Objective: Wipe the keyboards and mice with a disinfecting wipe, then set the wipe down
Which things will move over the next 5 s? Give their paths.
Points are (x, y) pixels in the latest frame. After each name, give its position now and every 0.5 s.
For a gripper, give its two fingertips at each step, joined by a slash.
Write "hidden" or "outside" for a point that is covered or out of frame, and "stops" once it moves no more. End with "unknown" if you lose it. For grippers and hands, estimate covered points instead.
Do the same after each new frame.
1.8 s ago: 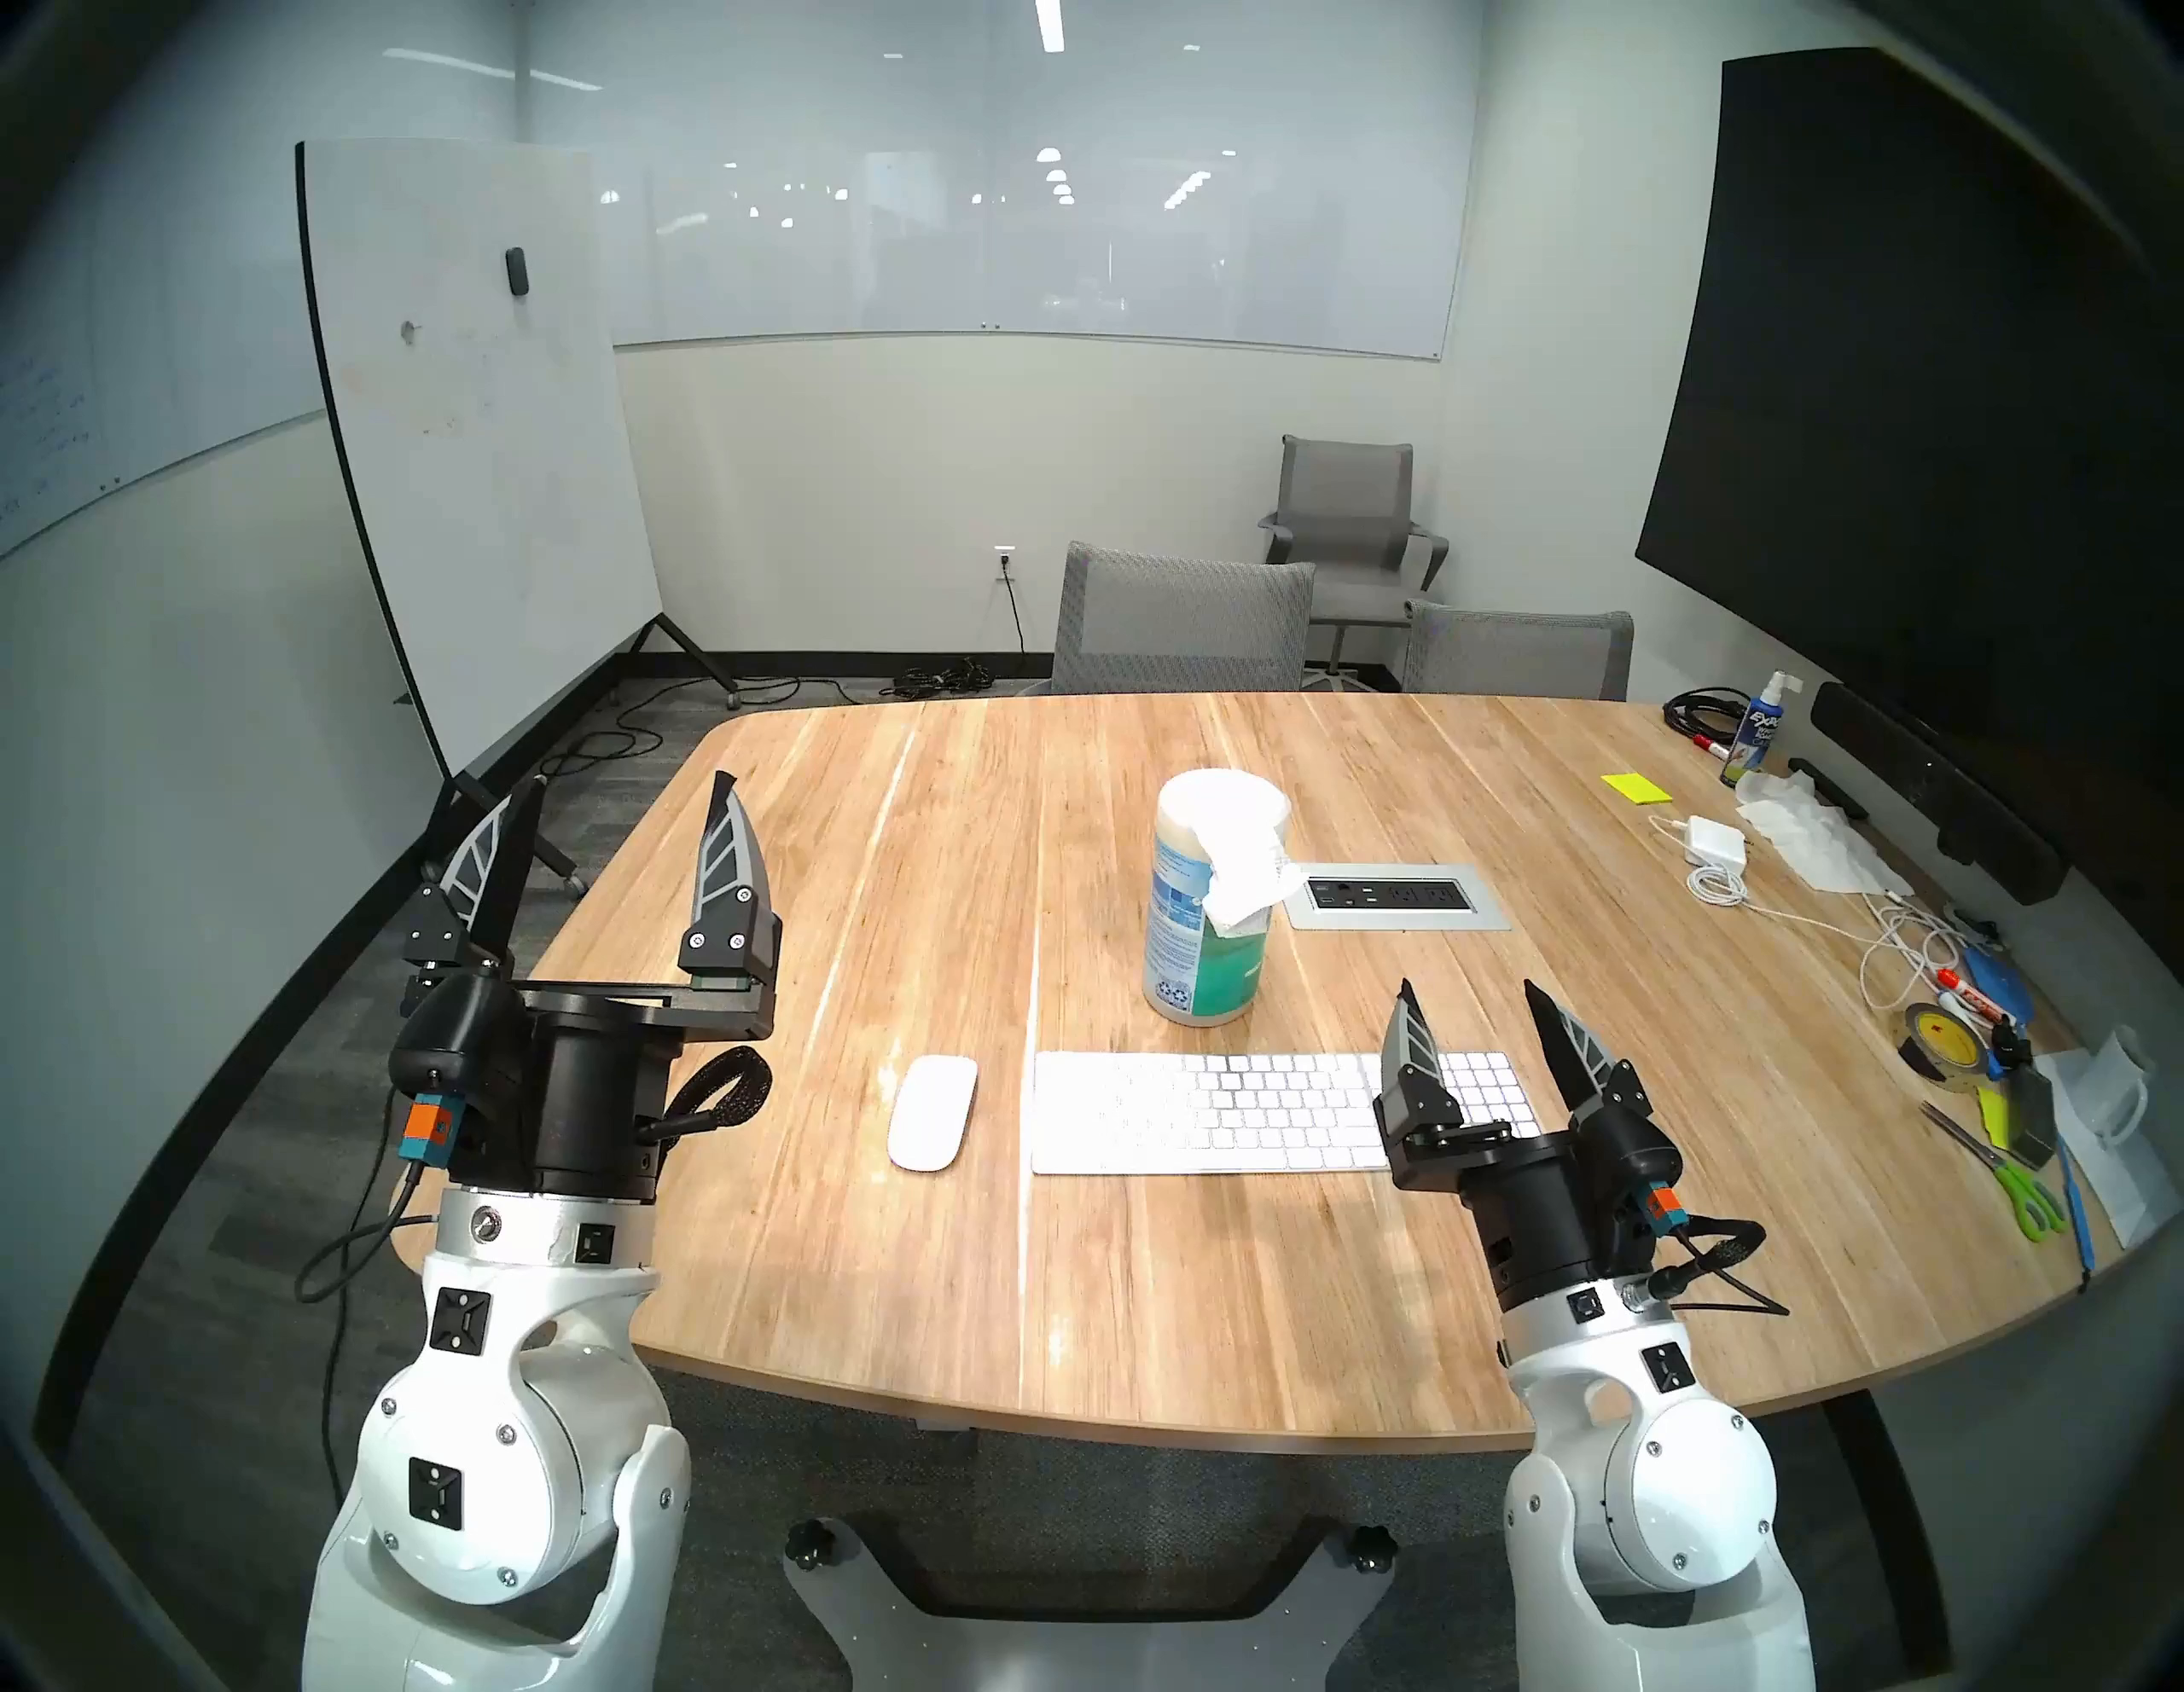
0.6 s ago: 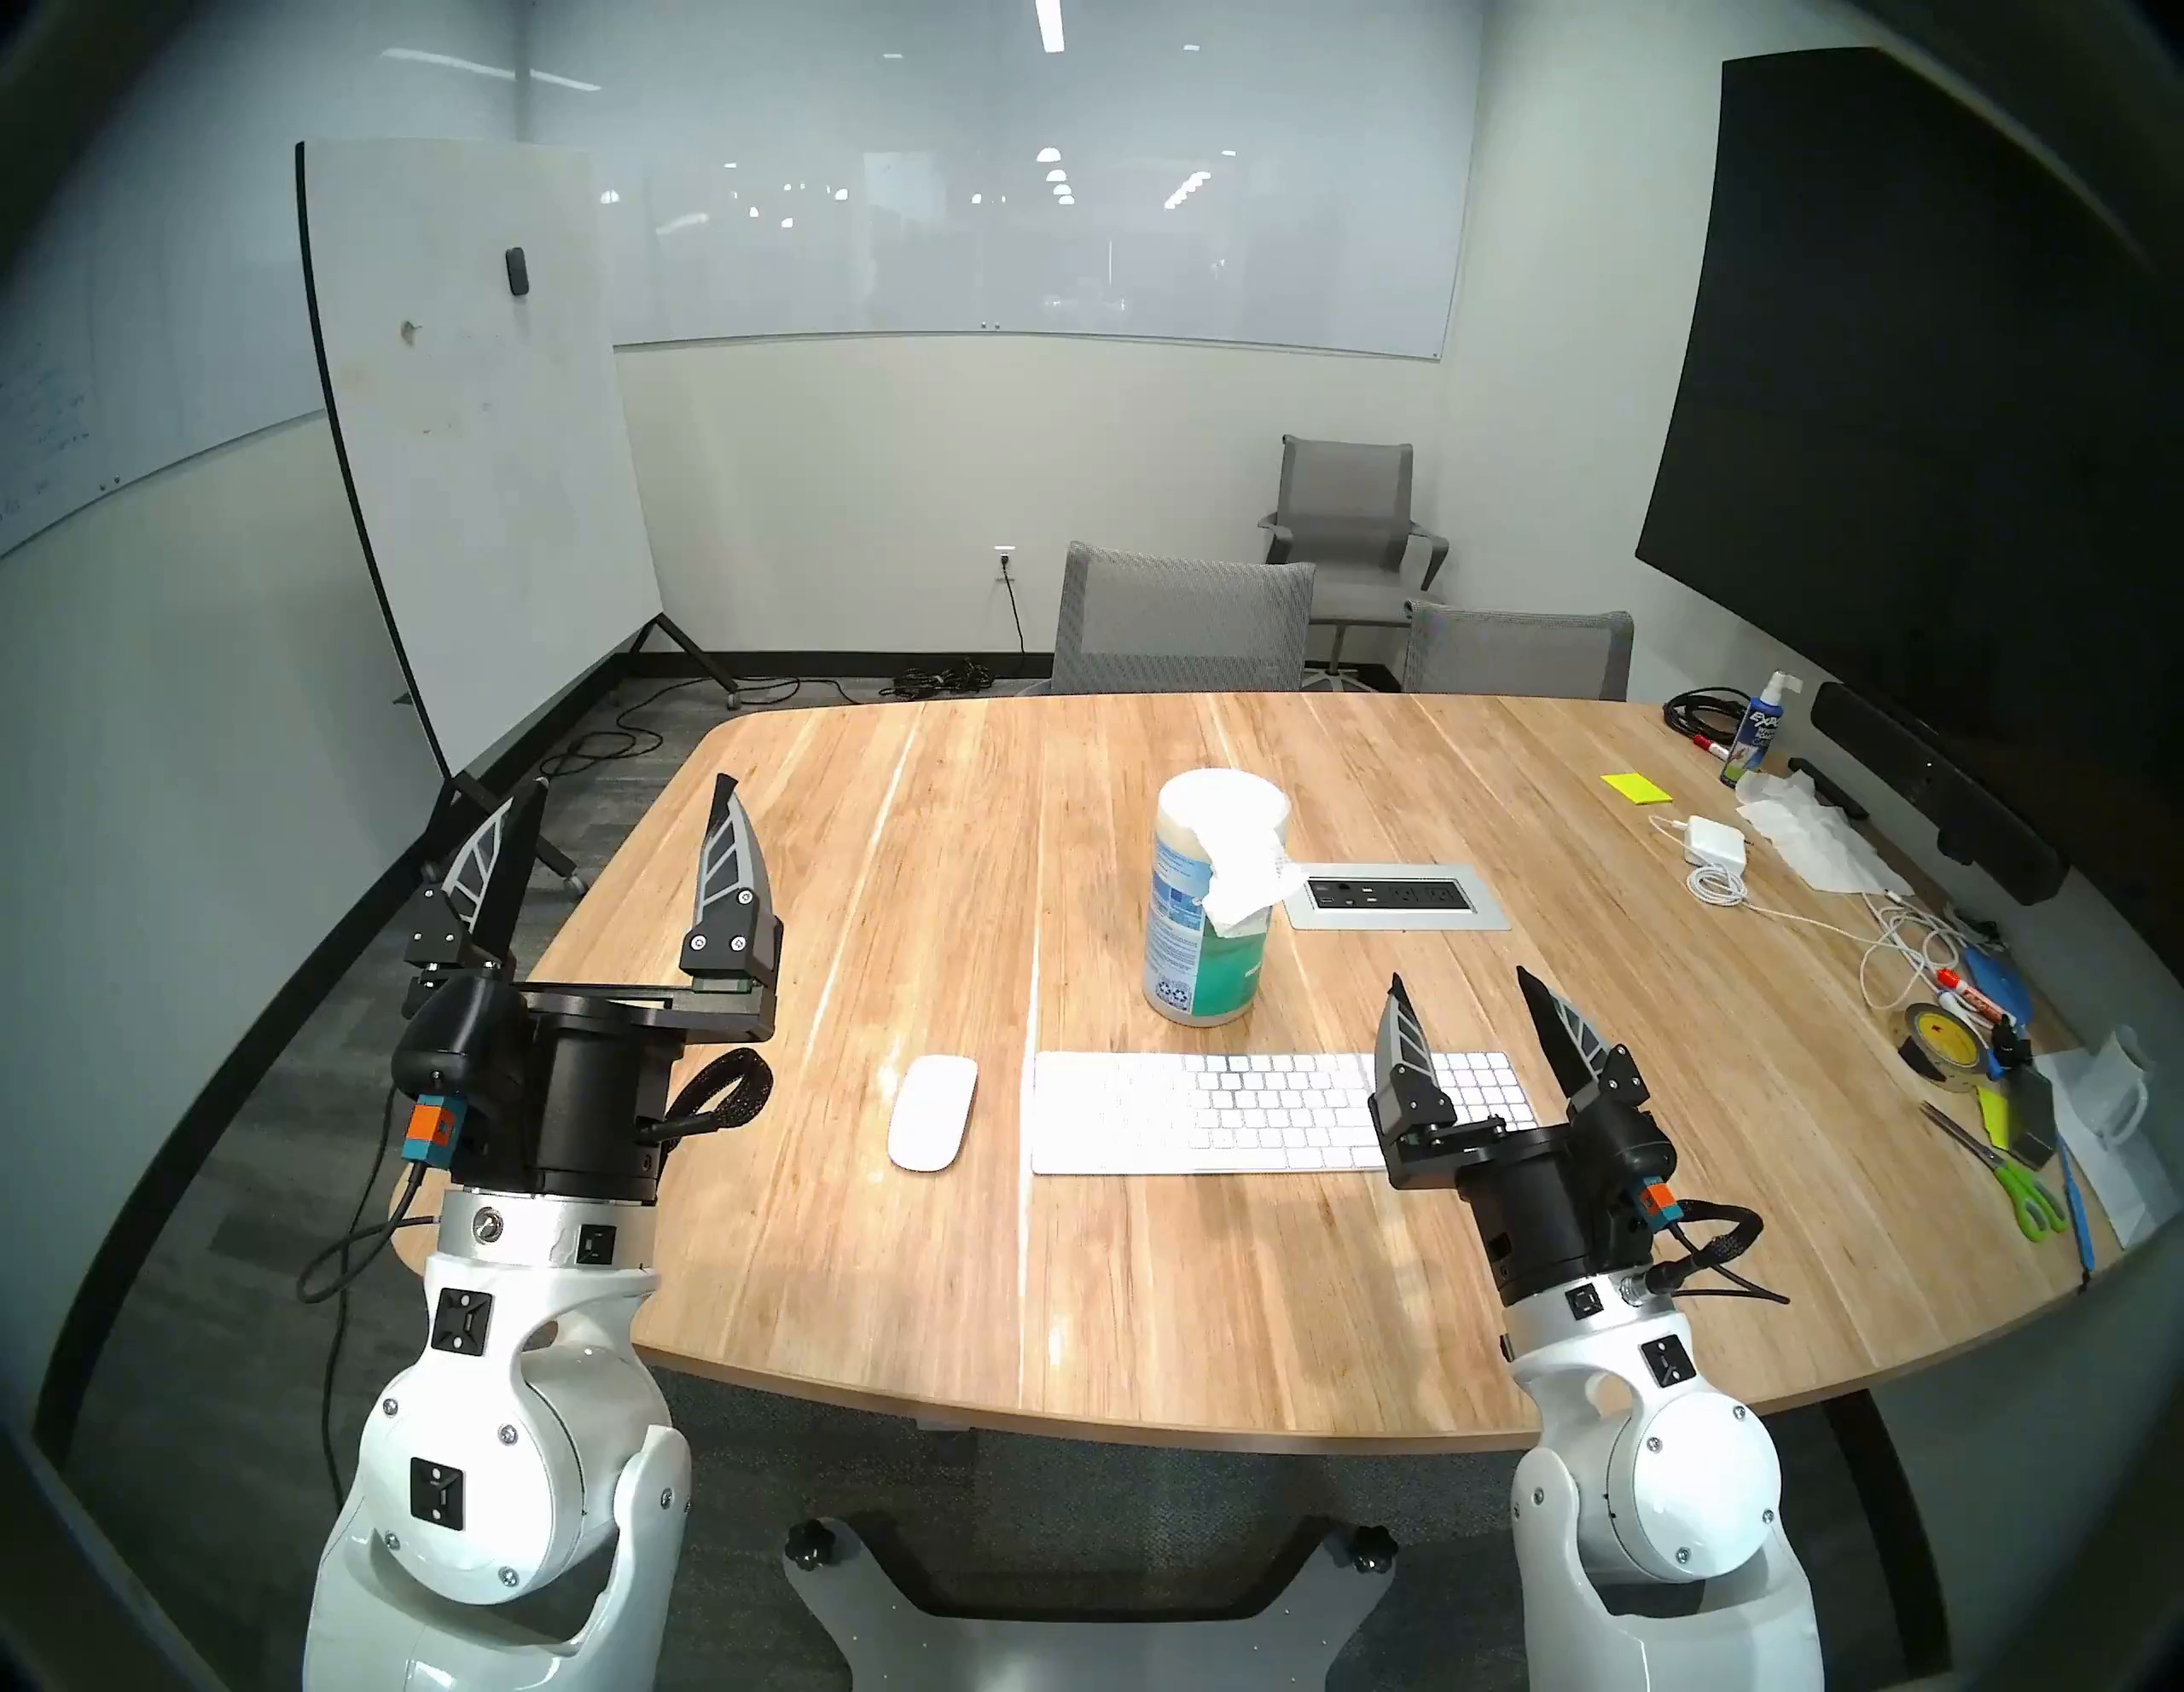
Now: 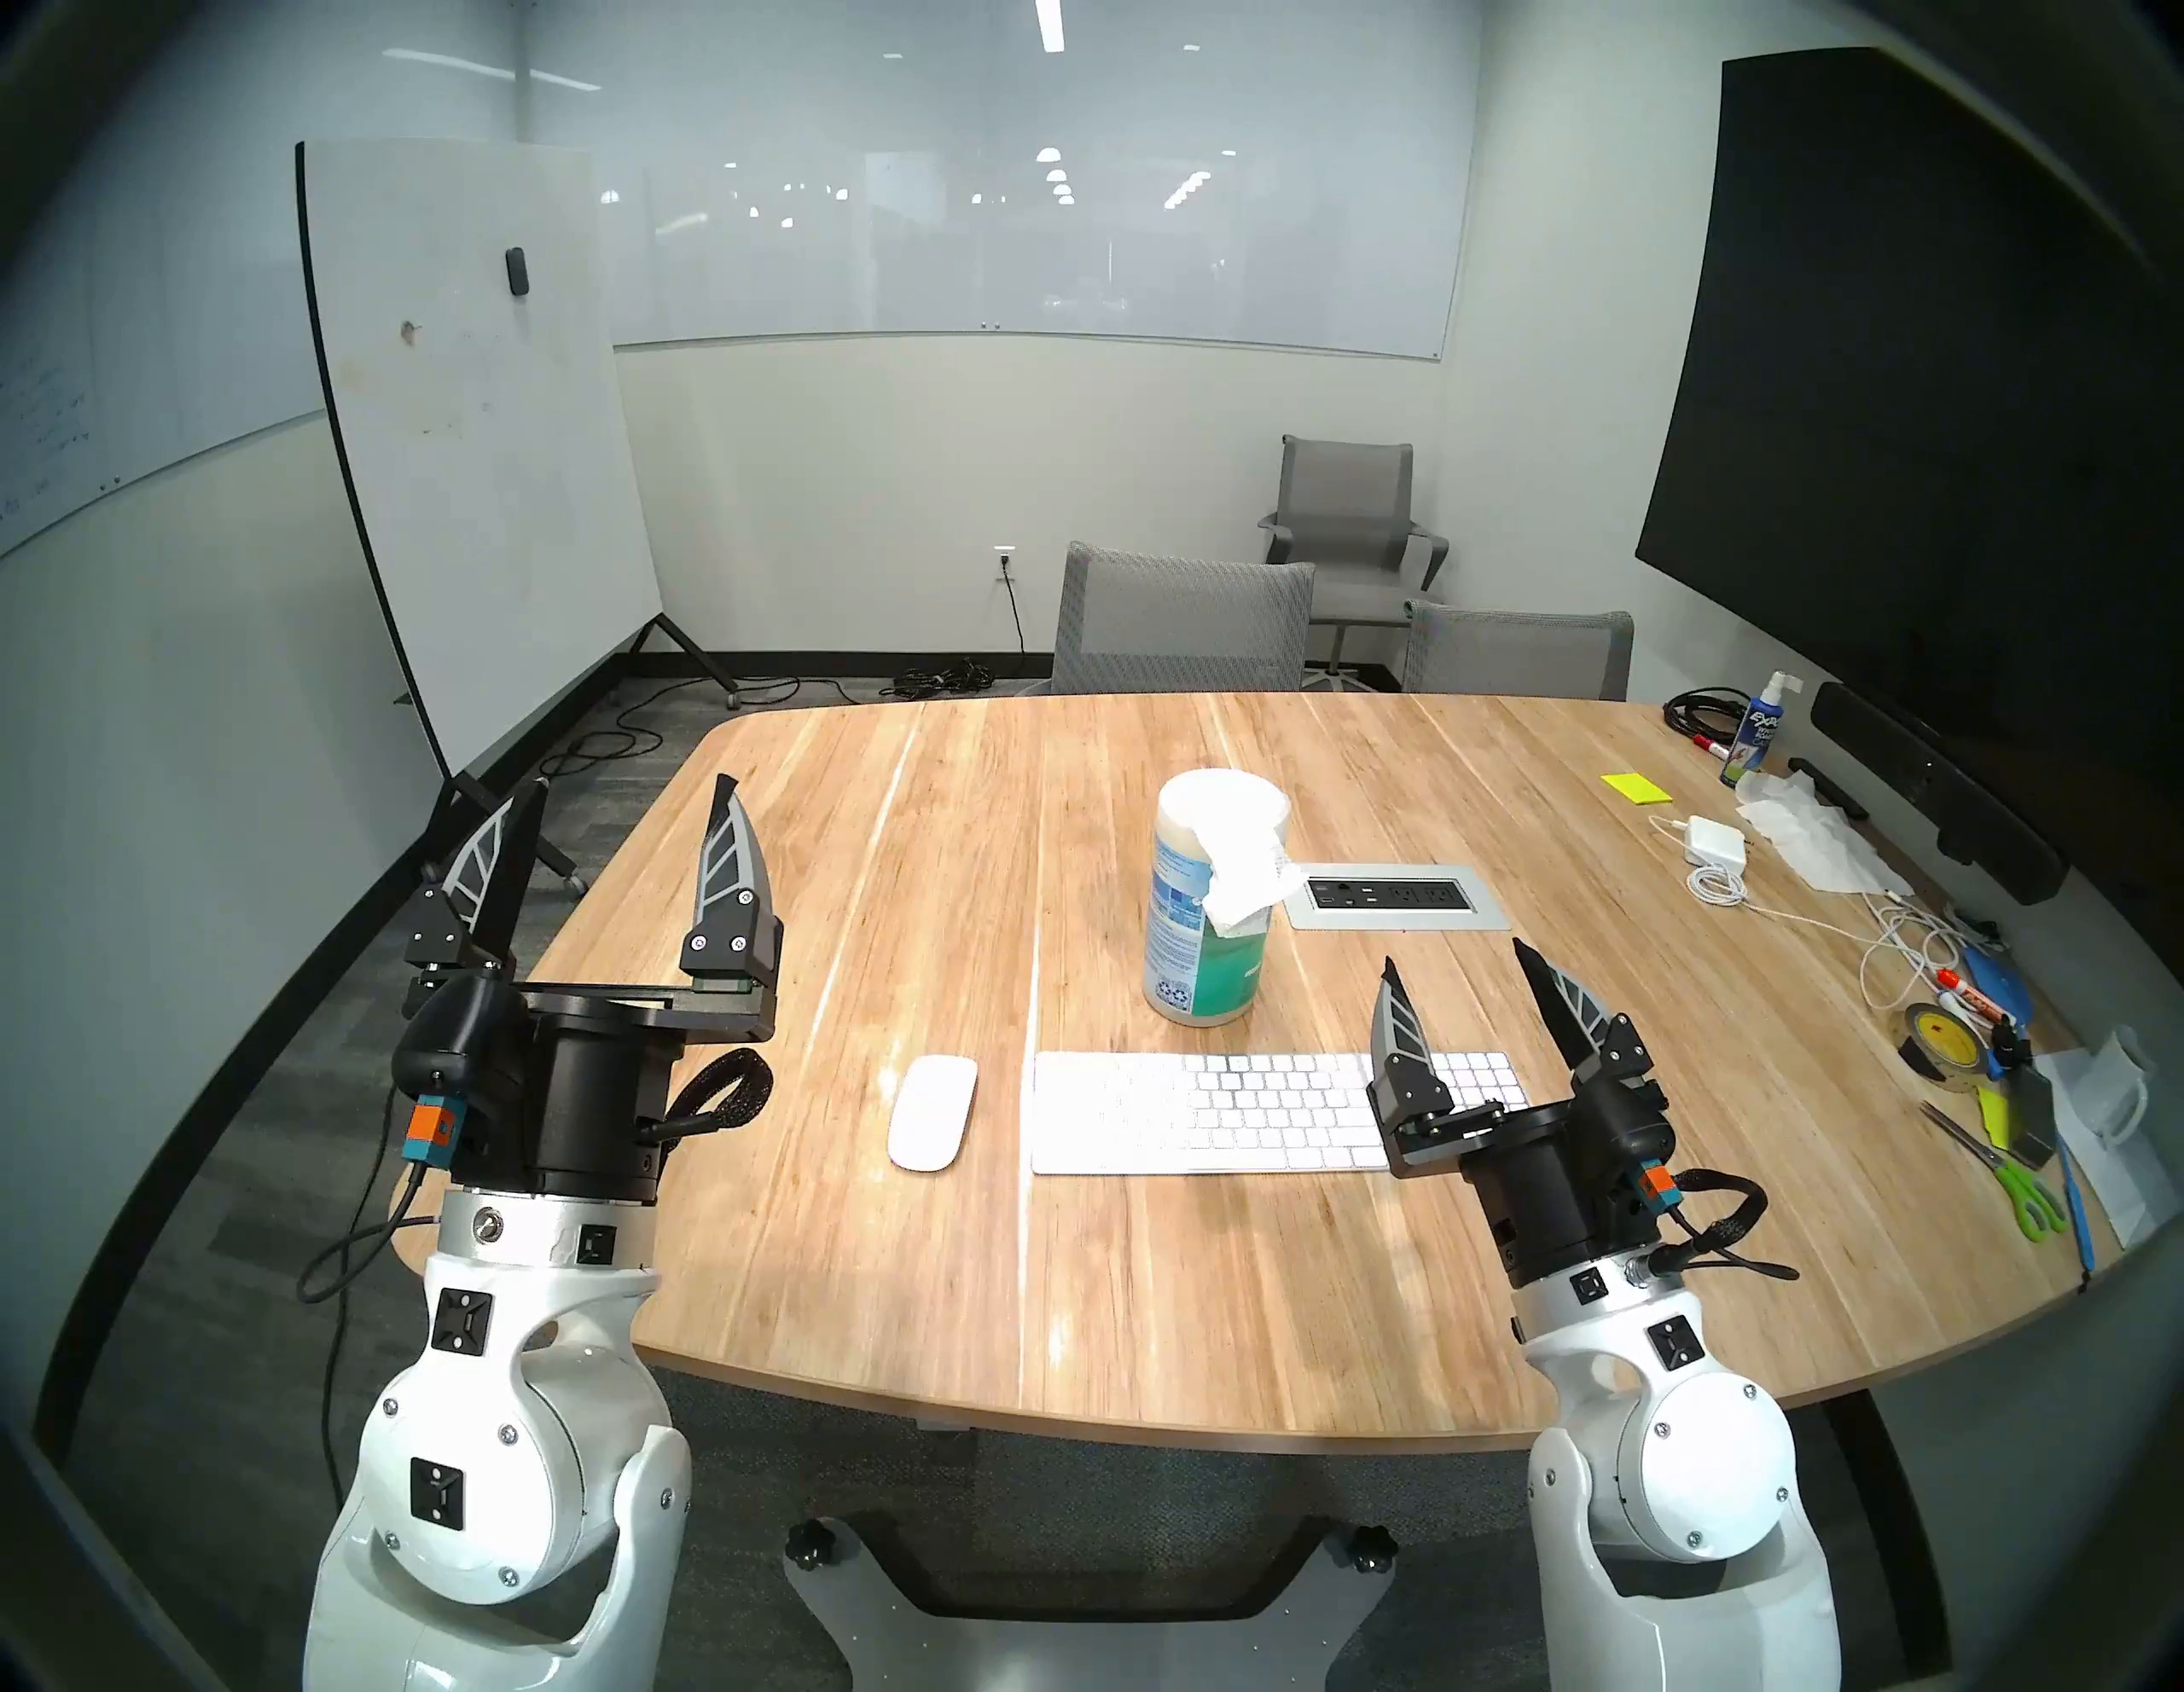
robot's right gripper: (1513, 951)/(1388, 970) (1514, 933)/(1388, 956) (1545, 921)/(1414, 938) (1525, 836)/(1382, 858) (1408, 673)/(1245, 708) (1363, 727)/(1225, 754) (1390, 703)/(1261, 726) (1444, 674)/(1323, 698) (1406, 608)/(1284, 643) (1536, 584)/(1408, 613) (1497, 615)/(1375, 655)

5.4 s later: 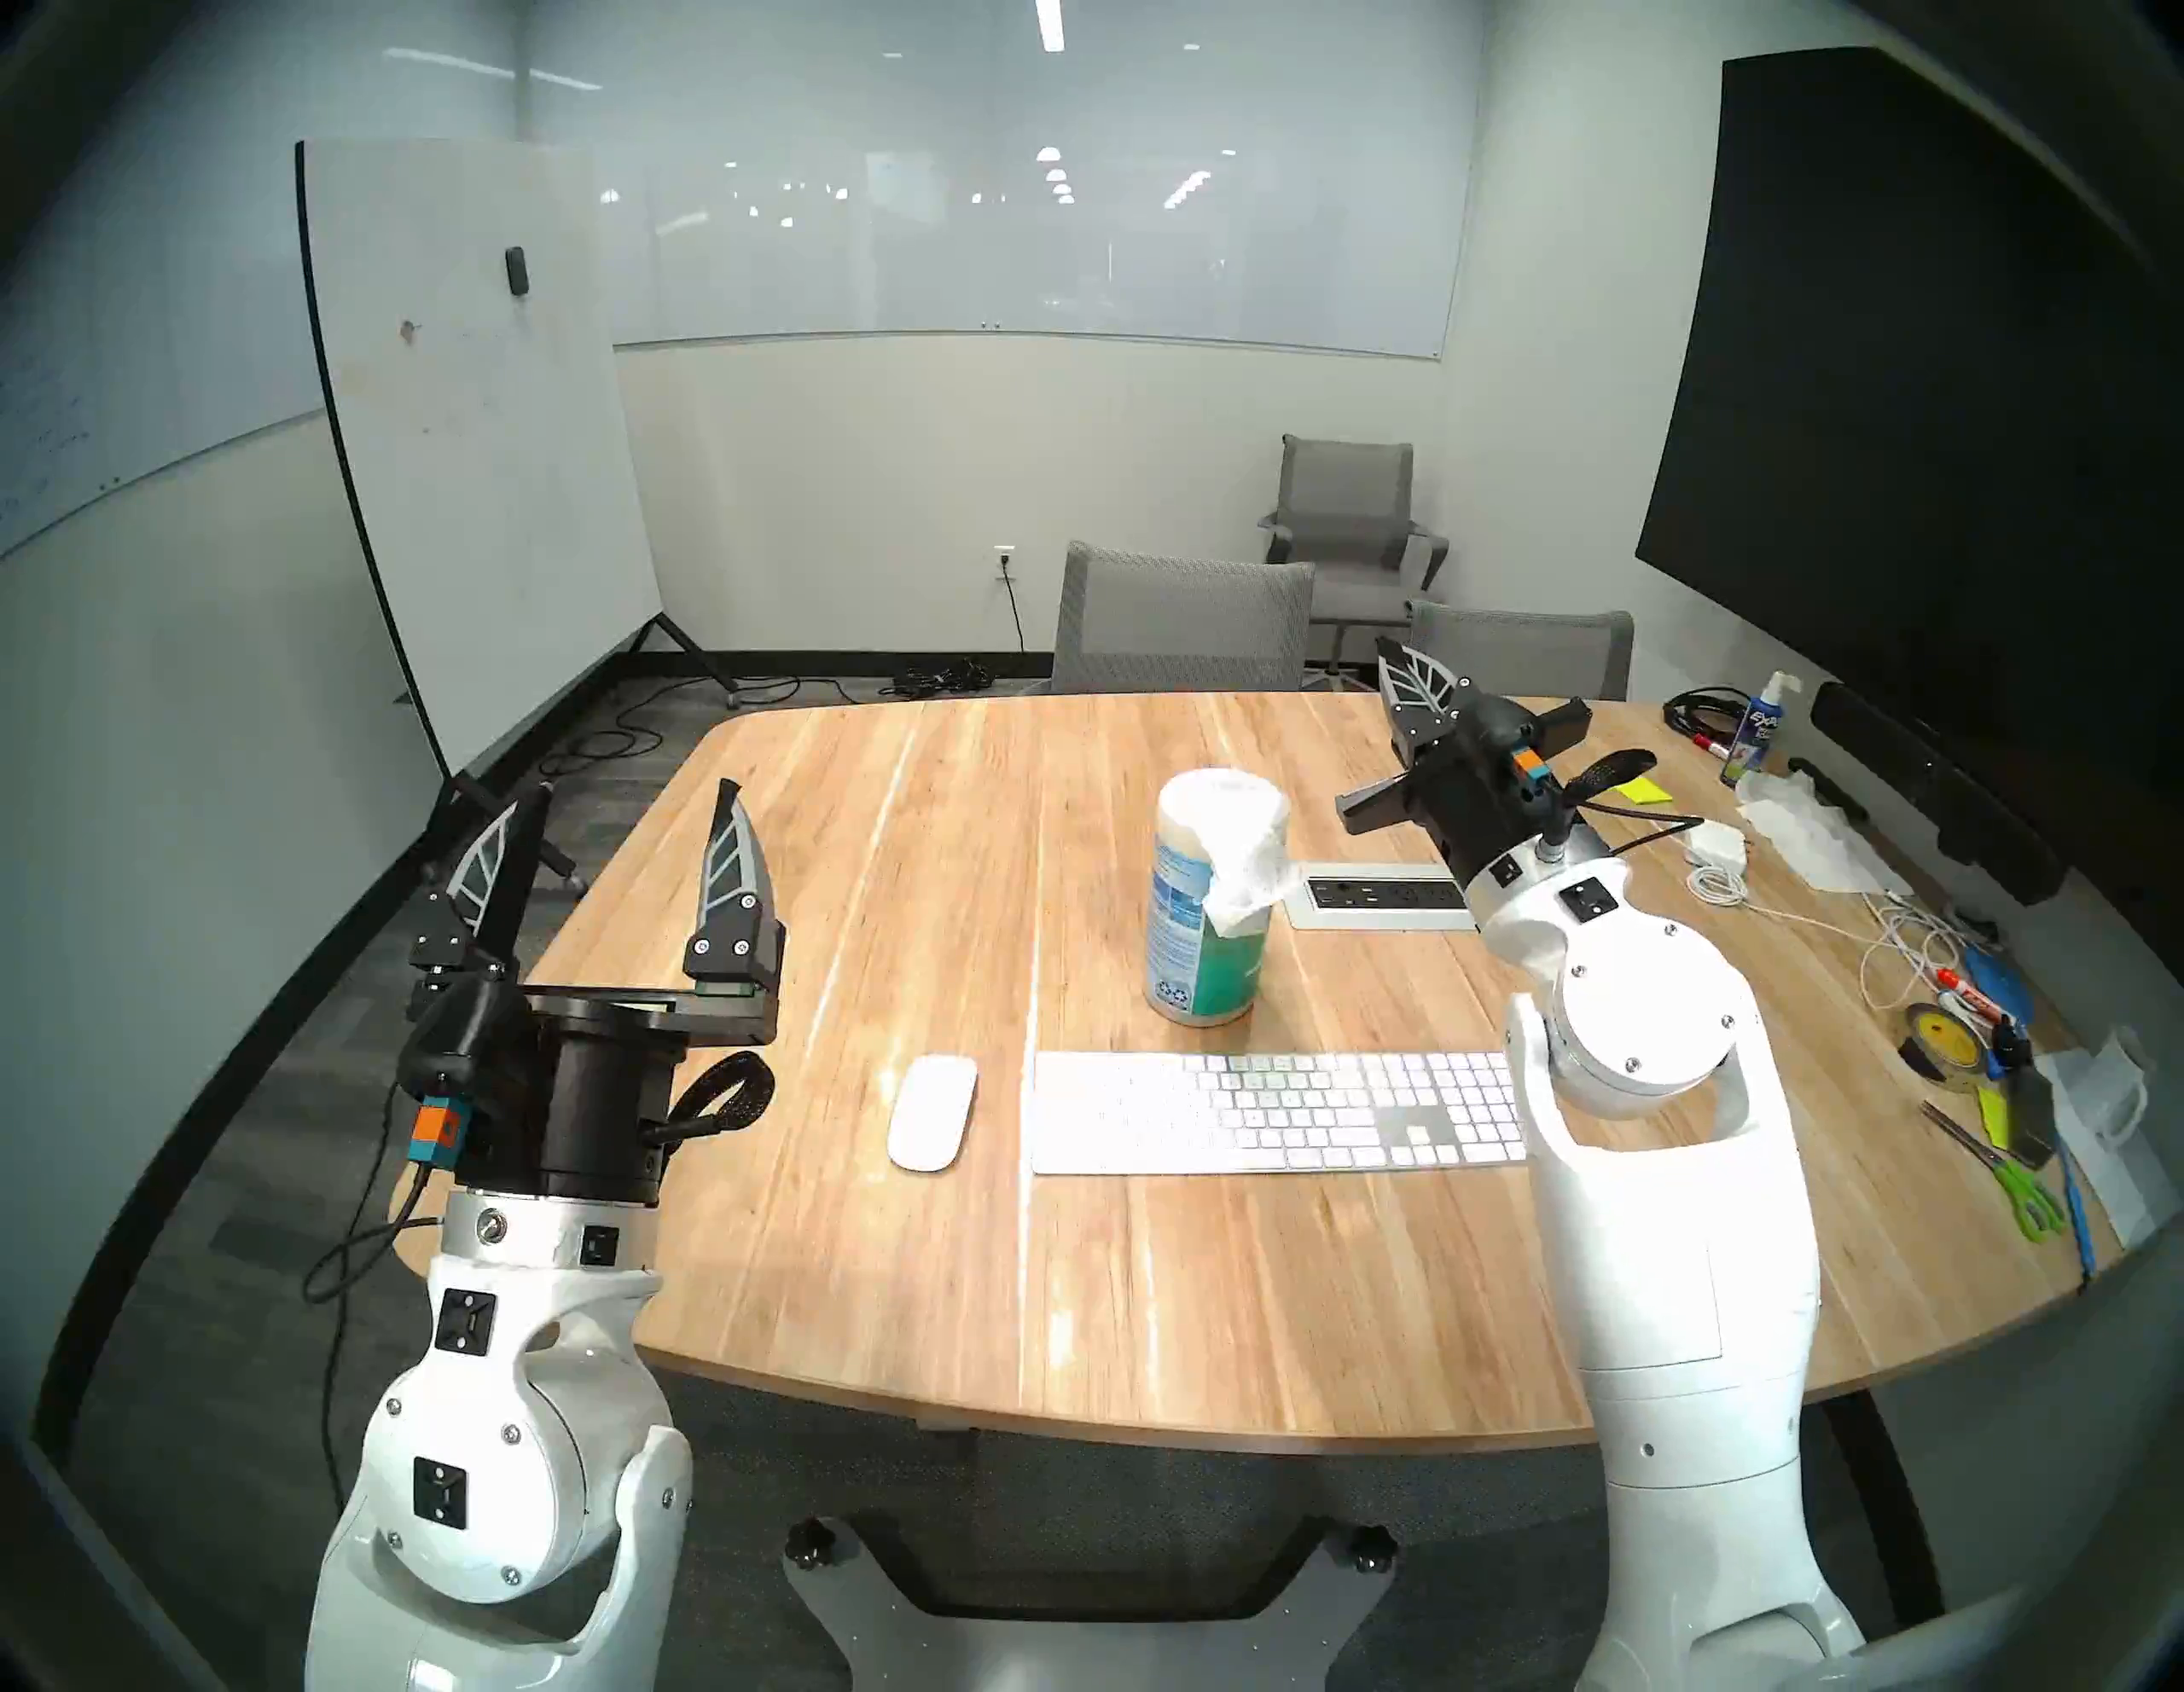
robot's right gripper: (1389, 648)/(1384, 649) (1404, 634)/(1400, 635) (1377, 631)/(1373, 633) (1359, 660)/(1355, 663) (1368, 675)/(1364, 678) (1331, 691)/(1328, 694) (1311, 750)/(1308, 752) (1315, 731)/(1312, 734) (1289, 747)/(1286, 750) stops

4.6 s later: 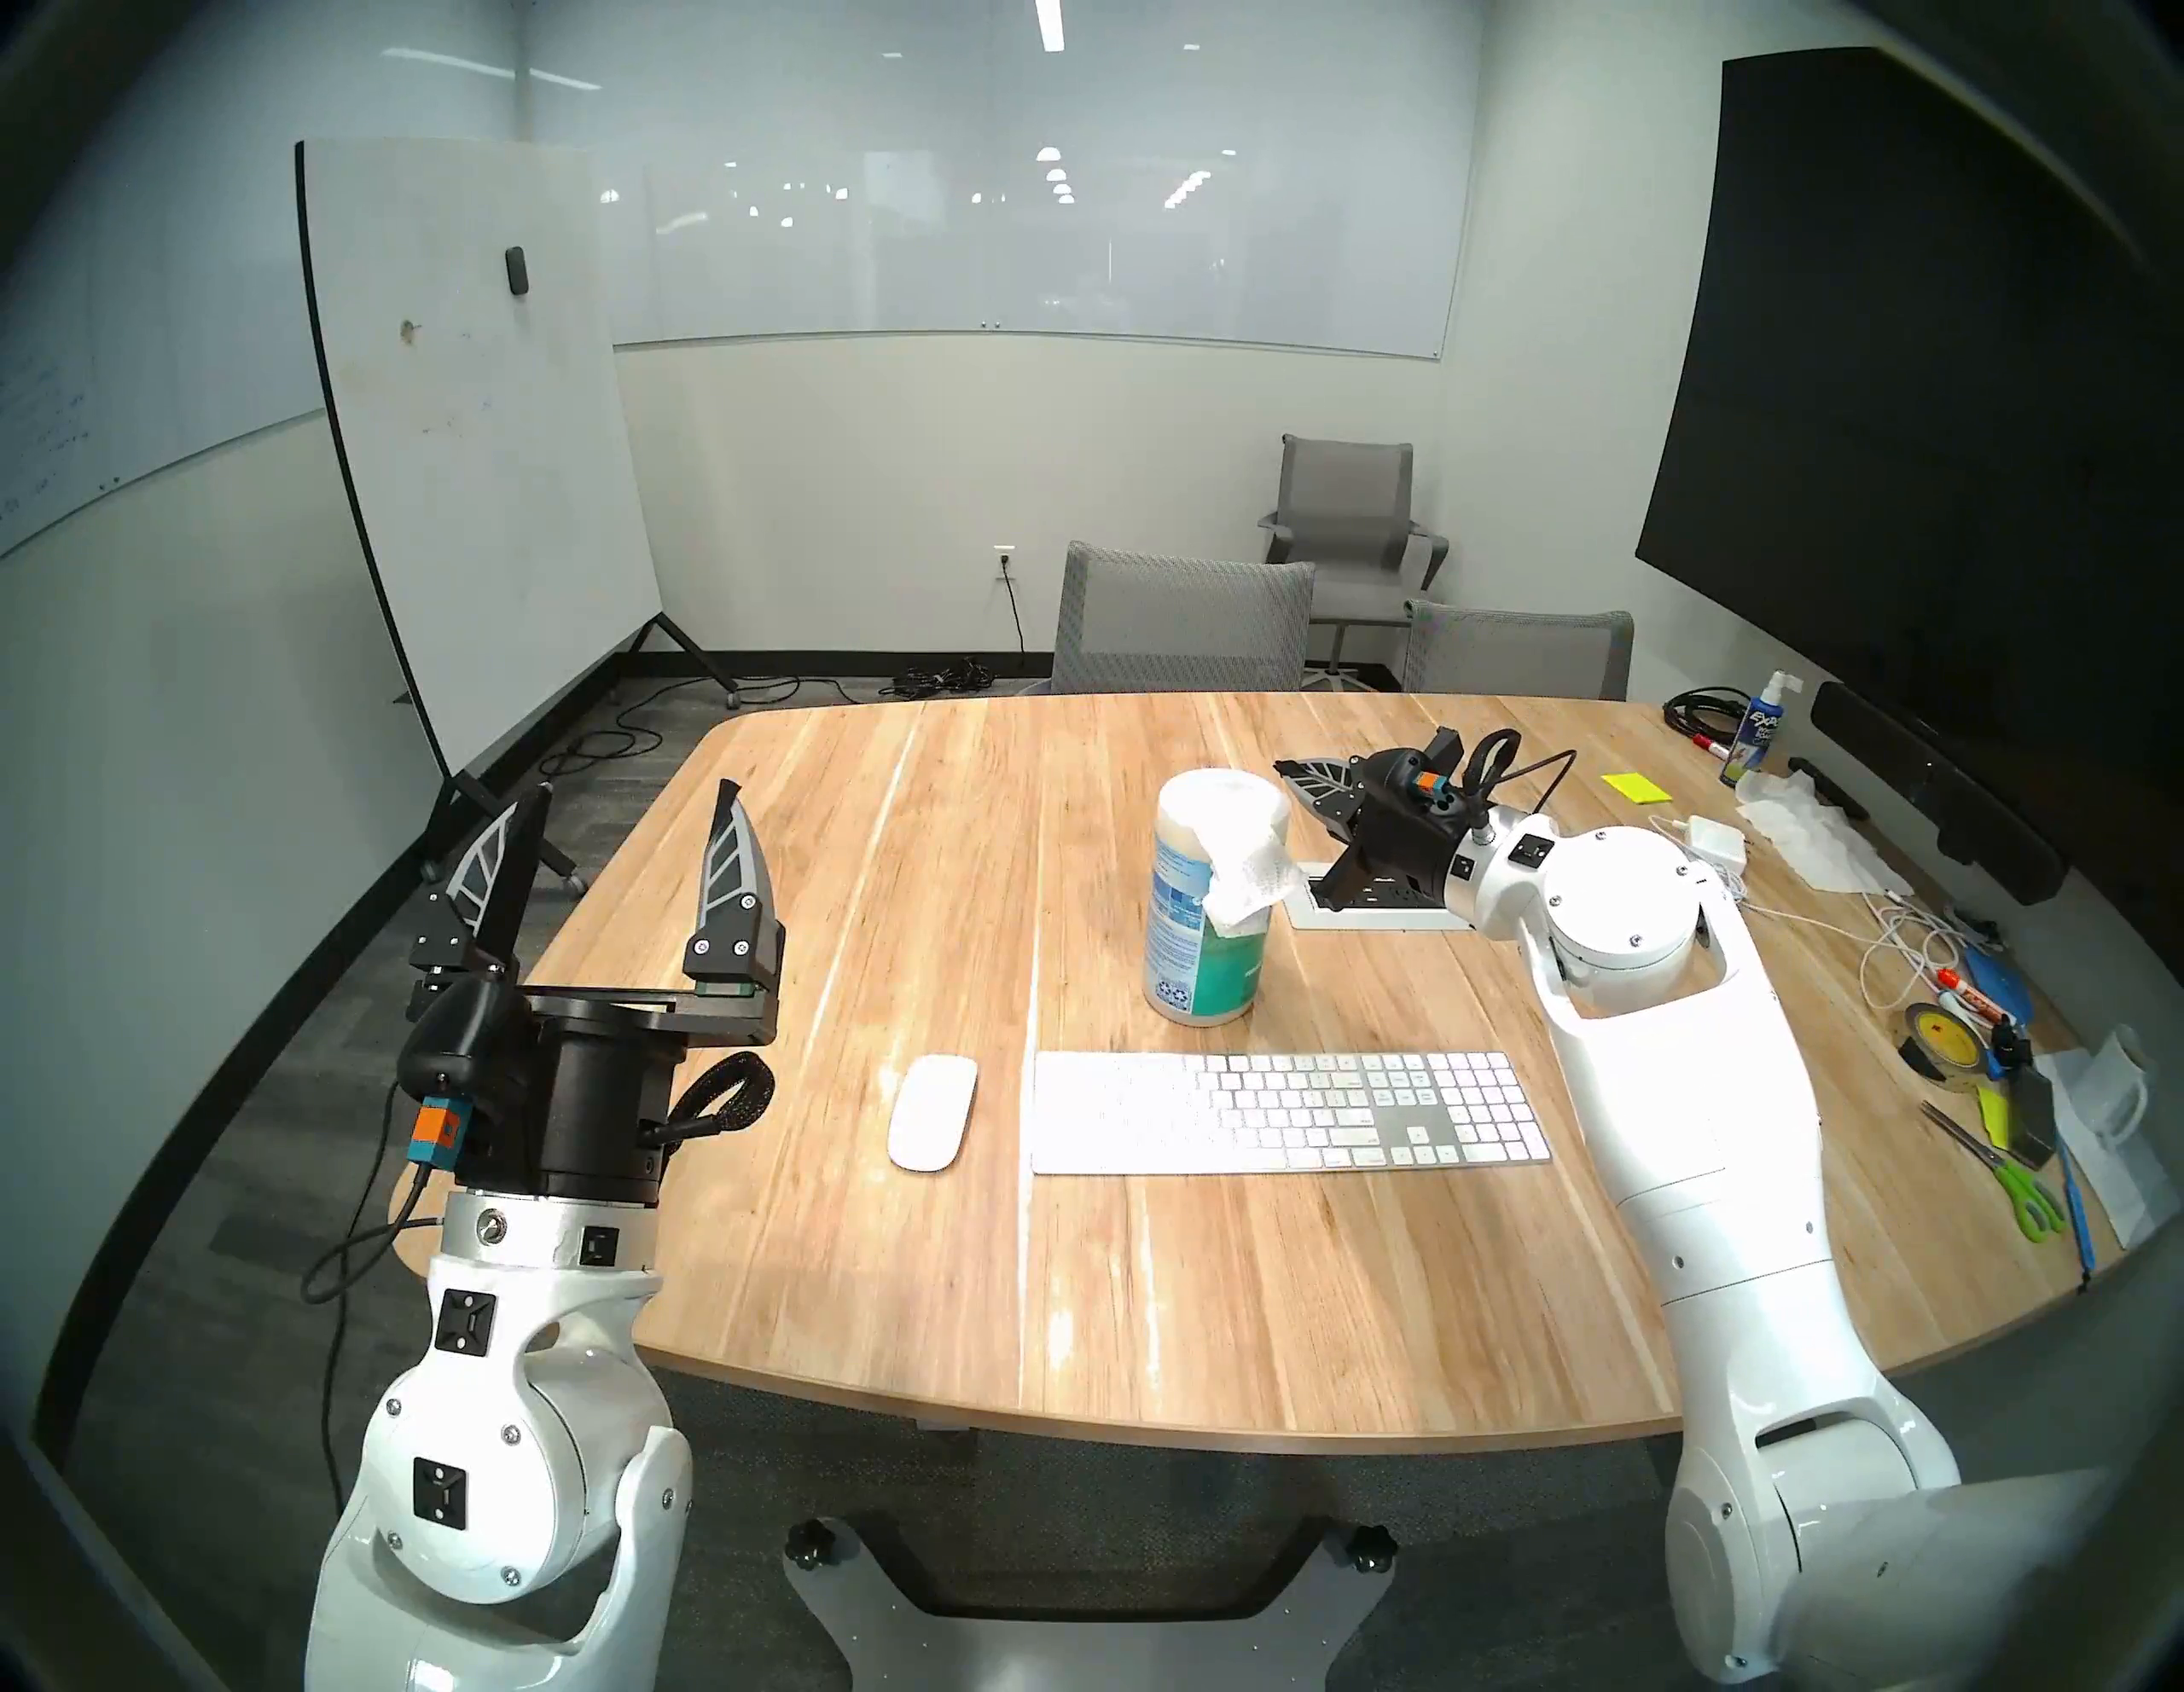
robot's right gripper: (1286, 767)/(1284, 770) (1276, 761)/(1274, 763) (1271, 746)/(1269, 749) (1285, 709)/(1284, 712) (1292, 709)/(1291, 712) (1288, 753)/(1287, 756) (1277, 778)/(1275, 781) (1270, 788)/(1269, 792) stops

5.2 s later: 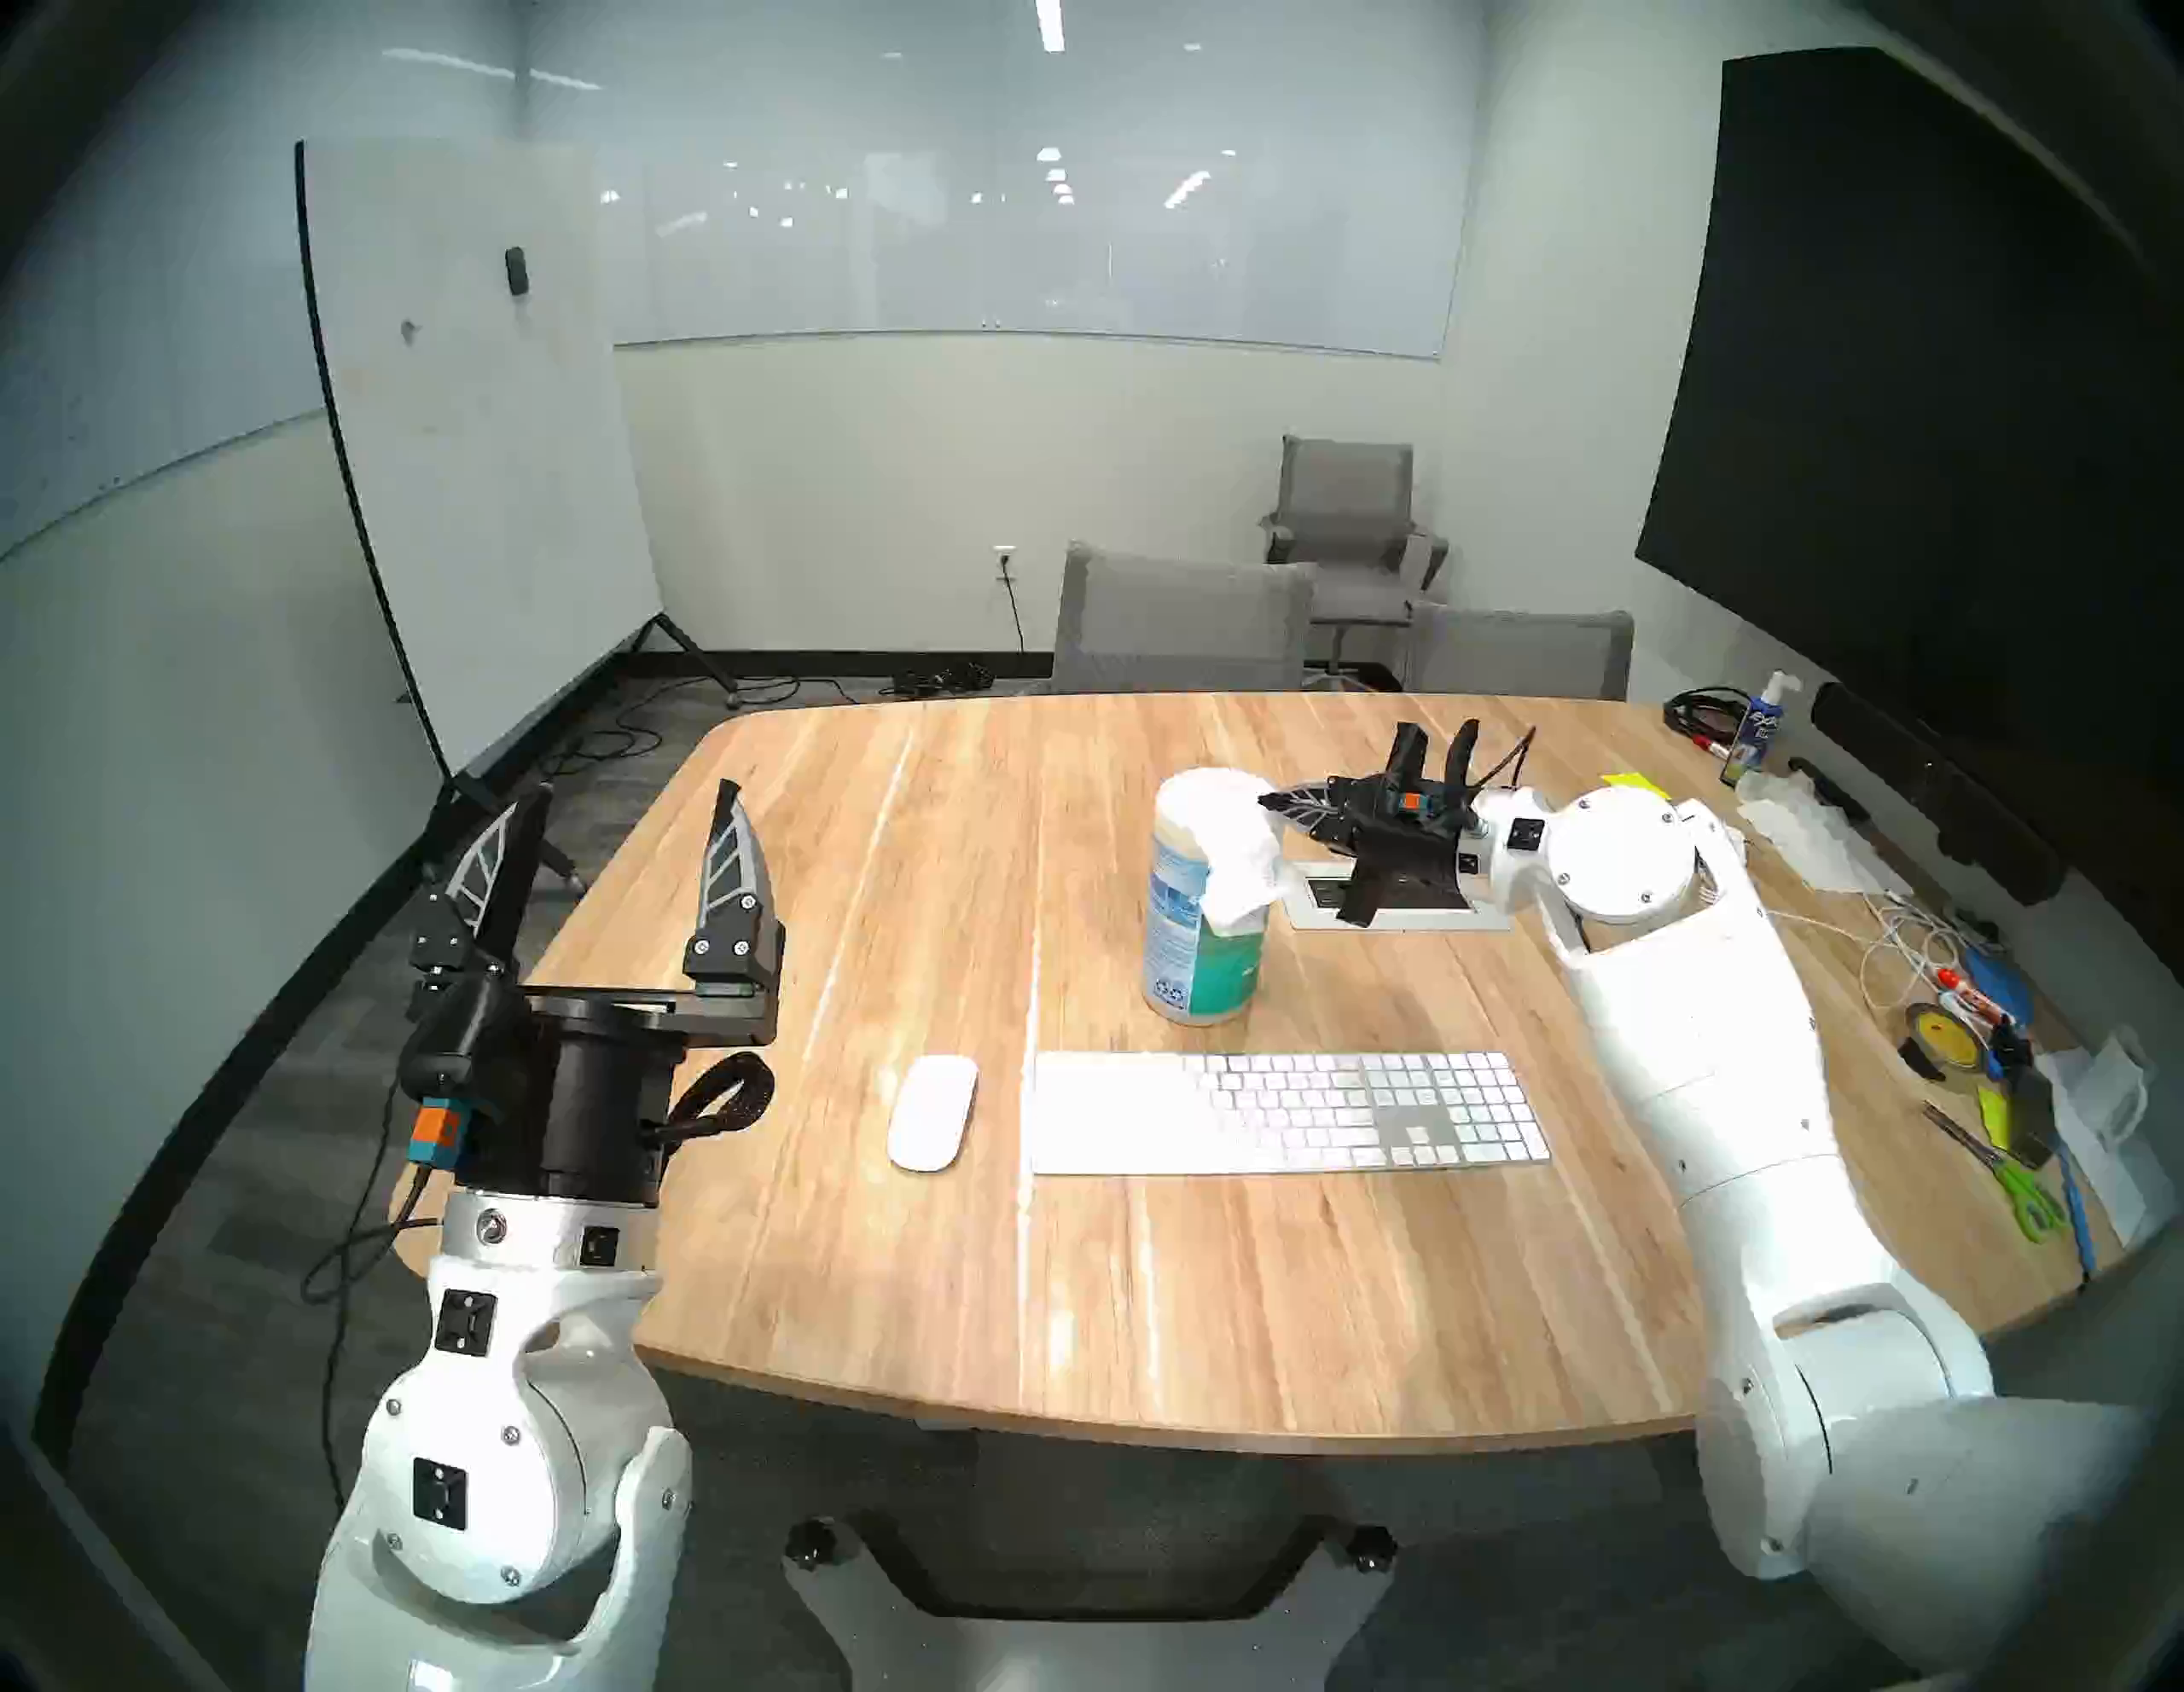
robot's left gripper: (551, 783)/(721, 780) (551, 783)/(721, 780) (552, 784)/(720, 780) (574, 799)/(735, 818) (587, 779)/(740, 826) (590, 772)/(733, 826) (582, 763)/(720, 815) (610, 781)/(745, 831) (748, 879)/(880, 939) (850, 962)/(965, 1030) (920, 968)/(1028, 1037)

